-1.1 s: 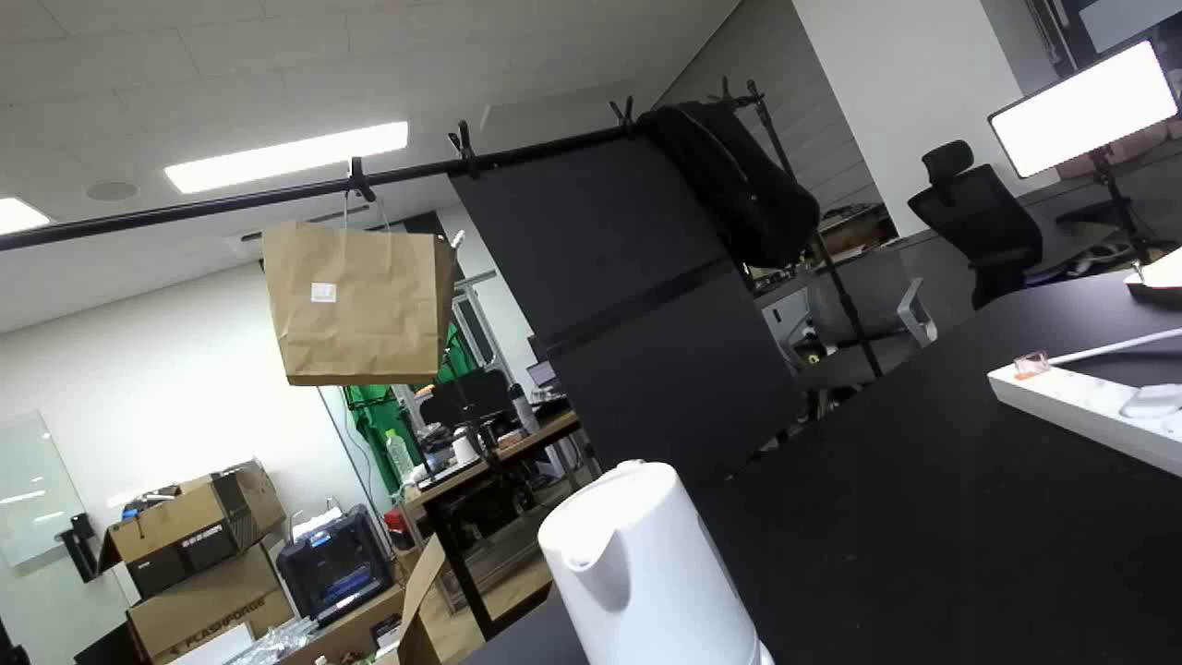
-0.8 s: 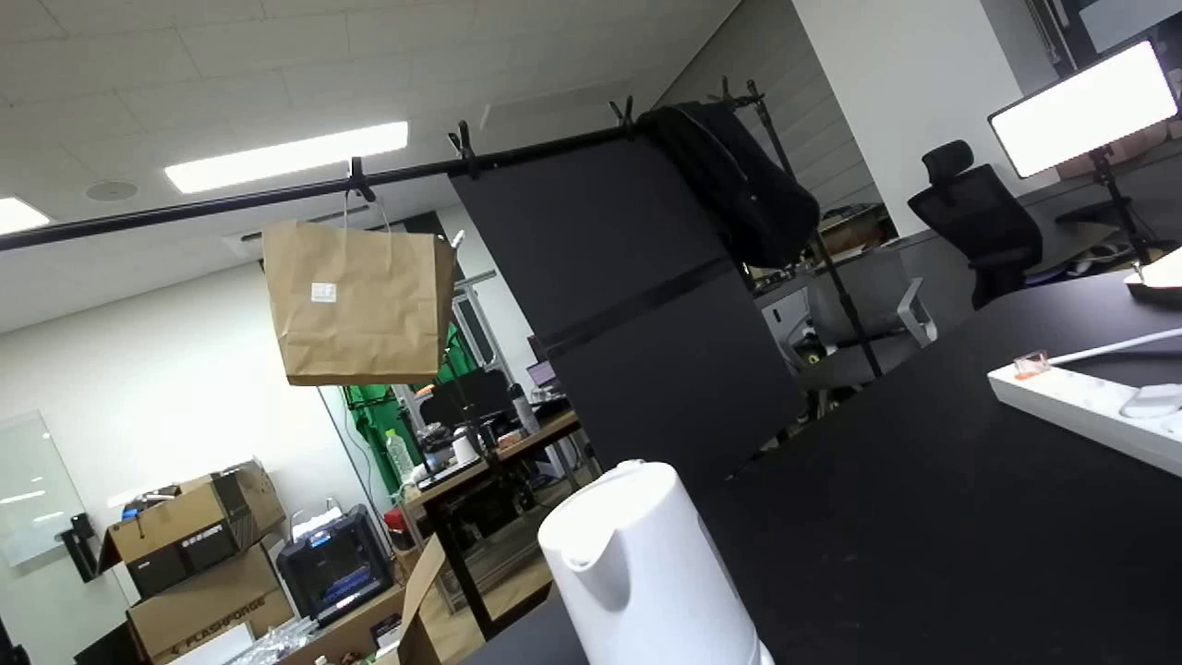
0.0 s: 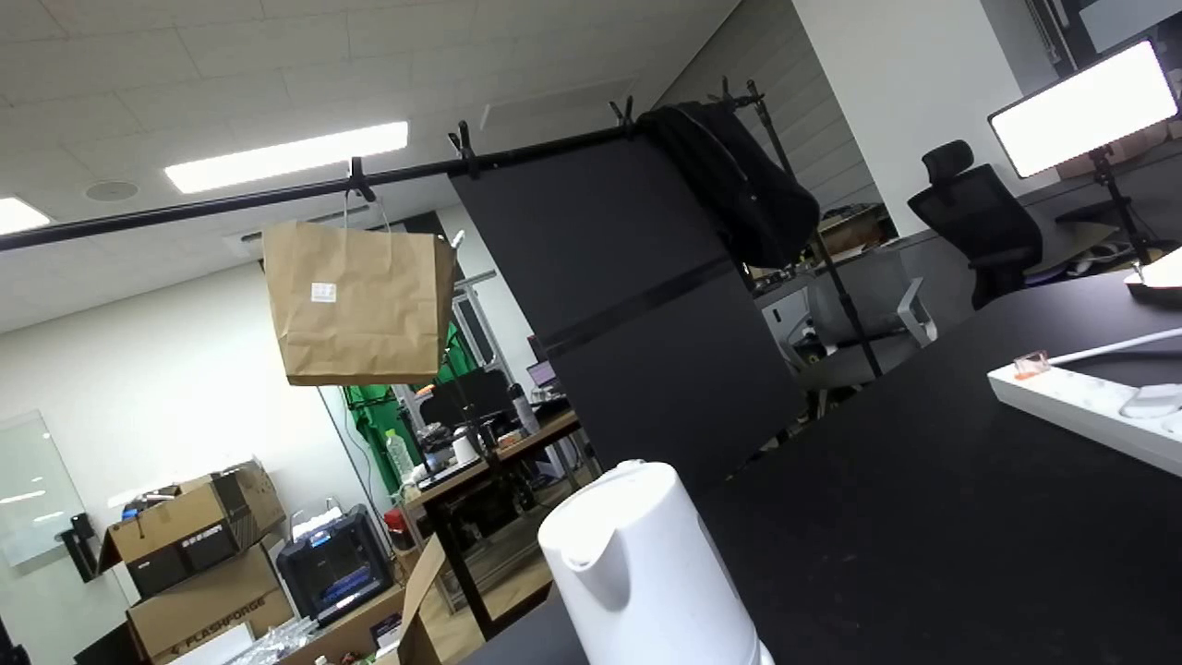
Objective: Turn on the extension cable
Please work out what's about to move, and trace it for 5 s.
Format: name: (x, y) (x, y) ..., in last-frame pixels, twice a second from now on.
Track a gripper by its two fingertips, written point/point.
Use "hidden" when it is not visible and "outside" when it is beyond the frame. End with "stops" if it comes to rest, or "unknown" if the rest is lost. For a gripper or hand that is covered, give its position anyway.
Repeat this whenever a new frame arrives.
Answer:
gripper: outside outside (1129, 62)/(1101, 87) (1113, 88)/(1082, 116) (1115, 86)/(1084, 113) (1062, 121)/(1032, 151) (988, 204)/(966, 222) (981, 275)/(977, 277) (986, 289)/(985, 289) (995, 295)/(994, 296) (1012, 318)/(1011, 318)

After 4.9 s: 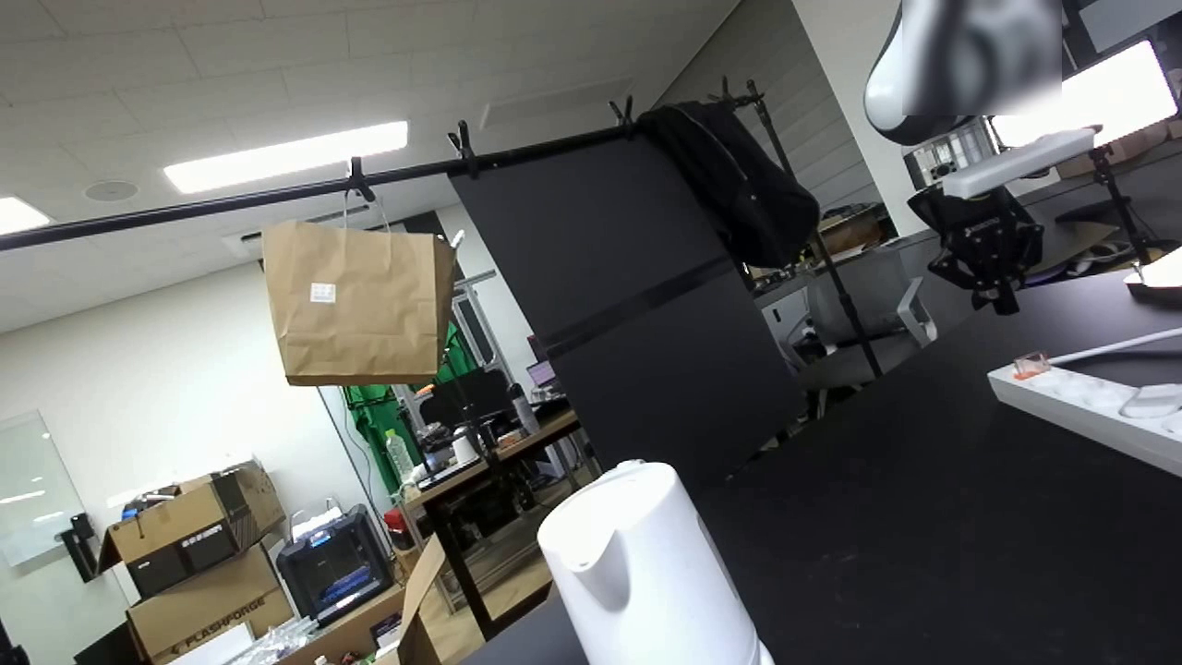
gripper: (1009, 313)/(1008, 313) (1013, 318)/(1012, 318) (1014, 320)/(1014, 320) (1024, 329)/(1023, 329) (1017, 347)/(1016, 348) (1016, 368)/(1015, 368) (1022, 370)/(1021, 371) (1025, 374)/(1024, 375) (1020, 375)/(1019, 376) (1013, 381)/(1012, 381) (1005, 383)/(1005, 384)

